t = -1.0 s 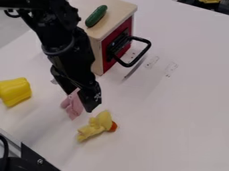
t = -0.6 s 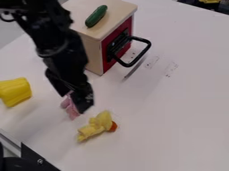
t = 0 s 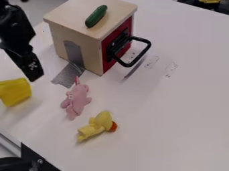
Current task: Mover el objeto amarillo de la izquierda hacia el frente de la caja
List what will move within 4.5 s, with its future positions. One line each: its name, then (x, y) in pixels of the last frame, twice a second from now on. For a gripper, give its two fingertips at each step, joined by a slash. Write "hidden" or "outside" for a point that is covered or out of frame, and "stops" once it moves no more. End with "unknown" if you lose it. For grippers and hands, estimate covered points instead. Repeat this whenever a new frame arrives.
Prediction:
yellow bell pepper: (15, 92) (15, 92) (15, 92) (14, 92) (14, 93) (47, 82) (107, 63) (164, 50) (190, 57) (200, 55)
black robot gripper: (37, 78)/(22, 65) (25, 75)/(11, 64) (22, 90)/(8, 79) (25, 92)/(10, 80) (29, 95)/(12, 82) (65, 83)/(43, 72) (124, 65)/(98, 55) (179, 54)/(155, 45) (203, 60)/(181, 51) (211, 61)/(189, 52)

